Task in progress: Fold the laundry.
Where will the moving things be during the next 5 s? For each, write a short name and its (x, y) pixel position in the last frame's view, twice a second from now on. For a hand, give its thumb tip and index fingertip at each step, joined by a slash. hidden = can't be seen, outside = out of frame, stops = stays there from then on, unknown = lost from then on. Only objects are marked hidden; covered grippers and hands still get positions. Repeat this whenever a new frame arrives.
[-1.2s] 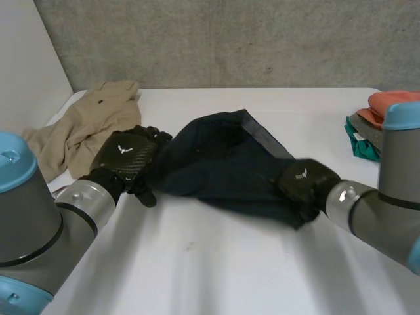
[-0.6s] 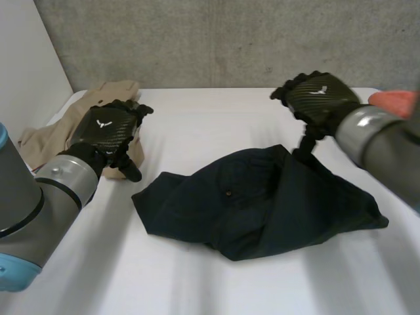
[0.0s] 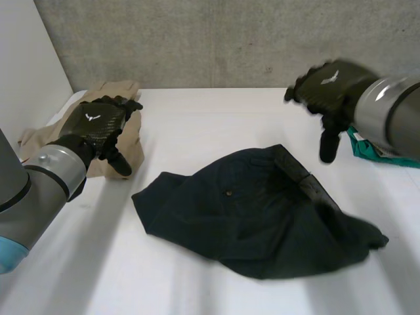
dark navy shorts: (255, 216) (274, 236) (267, 216) (256, 166) (191, 67) (194, 100) (198, 132) (201, 165) (205, 157) (208, 150) (212, 143)
left robot hand: (127, 173)/(140, 107) (131, 168)/(146, 102) (160, 179)/(181, 127) (164, 152)/(182, 126) (133, 94)/(142, 69) (138, 126)/(148, 103) (144, 157)/(154, 138) (150, 189)/(159, 173) (154, 182)/(163, 165) (158, 176)/(166, 158) (162, 169)/(169, 150)
right robot hand: (327, 159)/(287, 98) (267, 162)/(242, 128) (252, 125)/(233, 107) (276, 72)/(261, 57) (274, 65)/(262, 47) (275, 106)/(264, 88) (275, 147)/(266, 129) (276, 188)/(268, 170) (278, 174)/(269, 156) (280, 160)/(270, 142) (282, 146)/(271, 128)

